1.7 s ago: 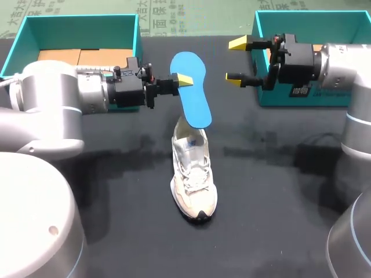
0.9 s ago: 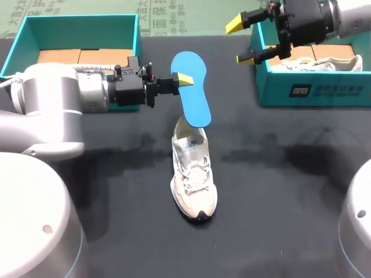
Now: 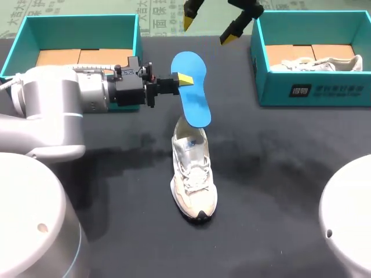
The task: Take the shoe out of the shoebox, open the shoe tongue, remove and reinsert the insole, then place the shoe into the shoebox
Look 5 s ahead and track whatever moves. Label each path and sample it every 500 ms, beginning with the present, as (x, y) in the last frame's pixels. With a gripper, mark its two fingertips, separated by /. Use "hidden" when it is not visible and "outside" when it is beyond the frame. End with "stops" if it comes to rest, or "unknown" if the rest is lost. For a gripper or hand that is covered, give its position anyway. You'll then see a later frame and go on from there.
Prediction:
blue and black insole: (191, 89) (191, 89) (191, 89) (191, 89) (191, 89) (191, 89) (191, 89) (185, 75) (178, 55) (174, 39) (174, 33)
robot's left gripper: (193, 80)/(193, 79) (193, 81)/(193, 79) (193, 81)/(193, 79) (193, 81)/(193, 79) (193, 81)/(193, 79) (193, 81)/(193, 79) (193, 81)/(193, 79) (187, 73)/(188, 72) (178, 51)/(178, 51) (179, 47)/(179, 48) (175, 43)/(176, 44)
robot's right gripper: (183, 28)/(218, 40) (165, 31)/(205, 34) (167, 27)/(207, 28) (188, 25)/(226, 35) (209, 30)/(239, 50) (220, 36)/(237, 64) (229, 36)/(230, 67) stops

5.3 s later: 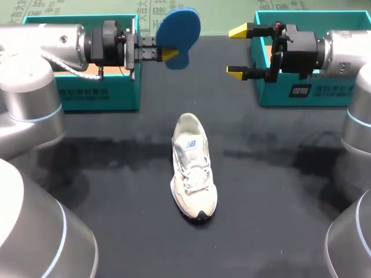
blue and black insole: (178, 37) (177, 48) (178, 56) (181, 58) (187, 58) (192, 59) (193, 59) (194, 59) (195, 59) (197, 57) (200, 55)
robot's left gripper: (179, 46)/(179, 48) (177, 48)/(177, 50) (178, 49)/(177, 51) (182, 51)/(182, 53) (187, 50)/(187, 52) (192, 51)/(192, 53) (195, 50)/(195, 52) (195, 50)/(195, 51) (196, 50)/(196, 52) (196, 50)/(196, 52) (181, 42)/(177, 66)
robot's right gripper: (229, 33)/(227, 66) (229, 34)/(227, 66) (229, 34)/(227, 66) (228, 35)/(226, 67) (211, 46)/(212, 73) (201, 52)/(202, 68) (194, 58)/(195, 67) (194, 61)/(195, 64) (193, 60)/(194, 66) (193, 62)/(193, 64) (199, 57)/(199, 59)

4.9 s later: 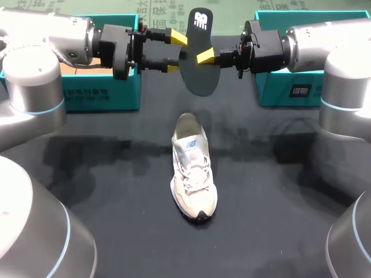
blue and black insole: (199, 55) (201, 54) (199, 37) (198, 50) (197, 61) (195, 66) (194, 74) (193, 76) (192, 79) (190, 82) (190, 84)
robot's left gripper: (187, 42)/(184, 61) (174, 43)/(165, 72) (172, 45)/(159, 78) (172, 56)/(157, 88) (168, 85)/(159, 111) (167, 97)/(159, 118) (169, 105)/(159, 128) (163, 110)/(155, 133) (165, 115)/(156, 138) (166, 121)/(159, 144) (166, 123)/(160, 146)
robot's right gripper: (198, 58)/(198, 60) (200, 57)/(200, 60) (198, 41)/(199, 42) (198, 45)/(199, 47) (196, 70)/(197, 71) (194, 76)/(194, 77) (193, 86)/(193, 86) (189, 88)/(189, 89) (185, 90)/(185, 90) (189, 94)/(189, 94) (188, 96)/(188, 96)

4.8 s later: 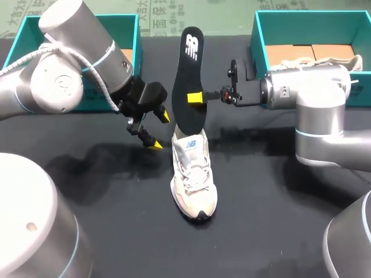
blue and black insole: (190, 84) (190, 84) (190, 84) (190, 87) (192, 93) (193, 101) (192, 111) (190, 120) (191, 129) stops
robot's right gripper: (188, 97)/(188, 96) (188, 94)/(188, 94) (188, 97)/(188, 96) (189, 101)/(189, 100) (190, 105)/(190, 104) (191, 112)/(191, 111) (189, 123)/(189, 122) (188, 130)/(188, 130) (189, 140)/(189, 140) (186, 144)/(186, 143) (182, 139)/(182, 138)

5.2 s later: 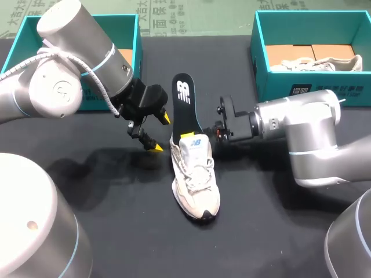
blue and black insole: (187, 128) (187, 128) (187, 128) (188, 137) (189, 146) (190, 149) (190, 150) (190, 153) (191, 159) (192, 162) (192, 163)
robot's right gripper: (181, 138)/(182, 136) (180, 132)/(181, 129) (180, 122)/(180, 121) (181, 129)/(181, 128) (181, 143)/(181, 143) (179, 142)/(179, 141) (179, 130)/(180, 127) (179, 126)/(179, 125) (181, 137)/(181, 137) (180, 142)/(180, 142) (178, 131)/(179, 128)

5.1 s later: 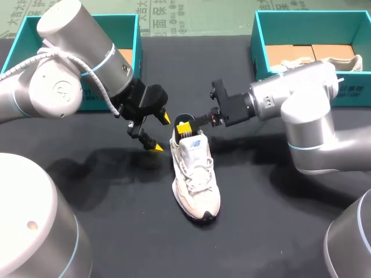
blue and black insole: (192, 163) (193, 166) (194, 171) stops
robot's left gripper: (167, 124)/(160, 148) (167, 124)/(160, 148) (167, 124)/(160, 148) (167, 124)/(160, 148) (167, 124)/(160, 148) (167, 124)/(160, 148) (167, 124)/(160, 149) (164, 123)/(157, 148) (152, 123)/(142, 147) (139, 118)/(127, 141) (124, 111)/(108, 132)
robot's right gripper: (178, 129)/(179, 127) (180, 132)/(180, 132) (180, 143)/(180, 142) (177, 134)/(179, 131) (180, 130)/(181, 129) (180, 140)/(181, 139) (176, 132)/(179, 129) (180, 126)/(183, 123) (193, 114)/(197, 111) (198, 100)/(204, 97) (198, 96)/(205, 94)

